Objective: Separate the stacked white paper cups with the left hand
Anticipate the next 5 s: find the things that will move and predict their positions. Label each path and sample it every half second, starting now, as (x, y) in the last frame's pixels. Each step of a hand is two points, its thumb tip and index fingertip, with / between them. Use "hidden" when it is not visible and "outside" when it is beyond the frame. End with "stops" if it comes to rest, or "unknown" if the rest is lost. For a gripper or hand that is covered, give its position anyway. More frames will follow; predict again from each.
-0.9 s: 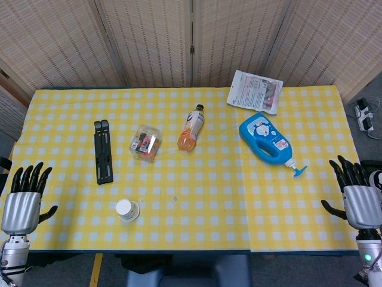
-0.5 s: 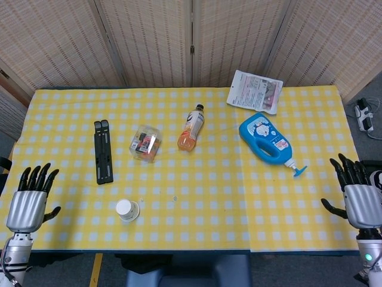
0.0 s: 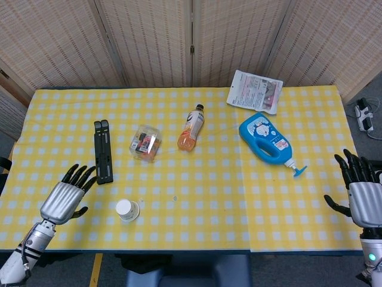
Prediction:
white paper cup: (127, 210) (127, 210) (127, 210) (127, 210) (127, 210) (128, 207) (119, 195) (104, 193) (99, 203) (105, 208) (107, 207)
left hand: (87, 208)/(96, 178) (111, 216)/(131, 193) (116, 216)/(133, 196) (117, 215)/(132, 197) (118, 213)/(132, 197) (119, 211)/(133, 194) (109, 201)/(121, 183) (94, 201)/(105, 182) (90, 210)/(101, 191) (96, 214)/(108, 196) (100, 213)/(112, 195)

